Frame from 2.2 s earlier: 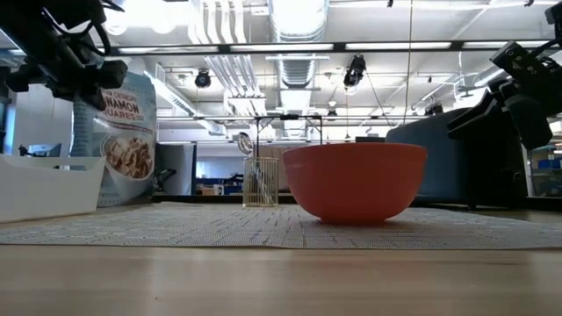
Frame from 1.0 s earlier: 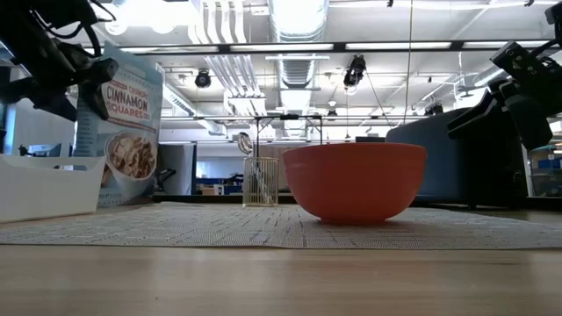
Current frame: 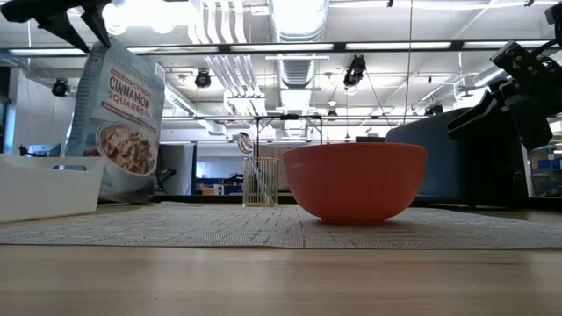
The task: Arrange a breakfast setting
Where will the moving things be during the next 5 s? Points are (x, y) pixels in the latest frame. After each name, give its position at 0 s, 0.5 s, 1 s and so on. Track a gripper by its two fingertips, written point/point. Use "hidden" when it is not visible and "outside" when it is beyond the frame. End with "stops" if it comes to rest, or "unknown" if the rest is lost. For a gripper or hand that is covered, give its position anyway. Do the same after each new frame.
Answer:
robot's left gripper: (91, 53)/(110, 49) (87, 53)/(106, 49) (103, 42)/(118, 35) (133, 41)/(144, 28) (139, 43)/(144, 23) (82, 69)/(91, 46) outside/(19, 73) outside outside outside outside

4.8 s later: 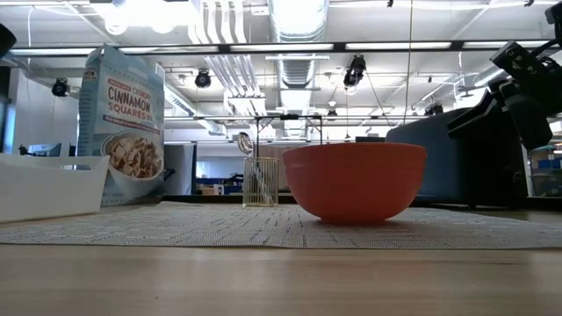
pink plate: hidden hidden hidden (132, 157) (169, 169) (214, 184) (220, 188) (220, 204) stops
robot's left gripper: outside outside outside (178, 104)/(179, 104) (190, 160)/(190, 160) (226, 174)/(226, 174) (236, 174)/(237, 175) (237, 167)/(244, 168) (215, 113)/(222, 115) (169, 92)/(178, 91) (267, 59)/(272, 46)

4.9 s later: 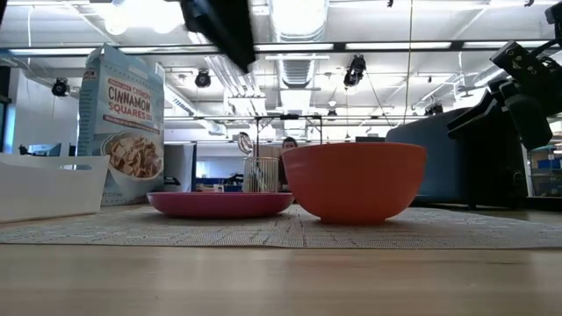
robot's left gripper: (247, 70)/(253, 59) (330, 5)/outside outside outside outside outside outside outside outside outside outside
robot's right gripper: (453, 145)/(451, 135) (453, 145)/(451, 135) (453, 145)/(451, 135) (453, 144)/(450, 129) (462, 155)/(452, 145) (457, 141)/(444, 129) (425, 32)/(423, 46) (420, 23)/(419, 45) (450, 67)/(460, 83) (528, 65)/(546, 74) outside

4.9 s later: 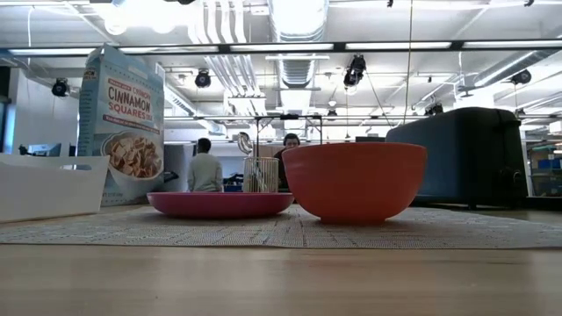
orange foil snack packet: hidden hidden hidden hidden hidden hidden hidden (433, 127) (361, 139) (349, 154) (341, 165)
robot's left gripper: outside outside outside outside outside outside outside (216, 7)/outside outside outside (207, 1)/outside
robot's right gripper: outside outside outside outside outside outside outside (431, 106)/(431, 106) (334, 113)/(334, 113) (334, 126)/(334, 126) (347, 153)/(347, 153)

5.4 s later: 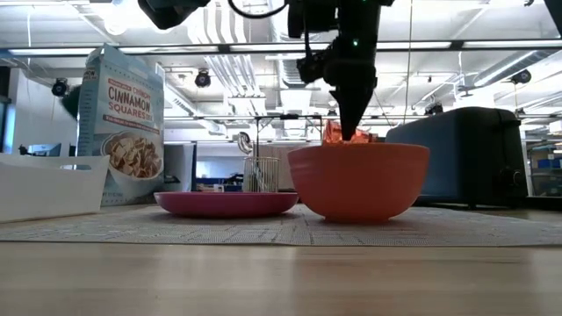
orange foil snack packet: (349, 155) (361, 154) (359, 169) (350, 170) stops
white plastic bin: (48, 187) (48, 187) (48, 187) (48, 187) (48, 187) (48, 187) (48, 187) (48, 187) (45, 182) (54, 160) (81, 138)
robot's left gripper: (207, 1)/outside (208, 2)/outside (207, 5)/outside (206, 3)/outside (195, 11)/outside (45, 99)/(39, 86) outside outside outside outside outside
robot's right gripper: (348, 139)/(348, 139) (362, 137)/(362, 137) (361, 152)/(361, 152) (359, 149)/(359, 148) (330, 96)/(332, 98) (306, 64)/(308, 67) (307, 61)/(309, 65) (307, 60)/(309, 64) (307, 60)/(309, 64) (309, 62)/(307, 64) (290, 78)/(283, 80)

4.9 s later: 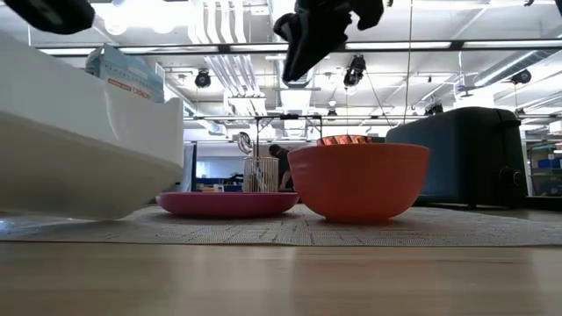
white plastic bin: (75, 140) (105, 128) (135, 116) (159, 105) (181, 93) (187, 79) (192, 68) (249, 79) (379, 108) (492, 129) (546, 136)
robot's right gripper: (293, 80)/(287, 81) (315, 91)/(297, 89) (315, 77)/(295, 74) (329, 61)/(309, 60) (339, 47)/(328, 47) (344, 42)/(343, 42) (333, 27)/(333, 27) outside outside outside outside

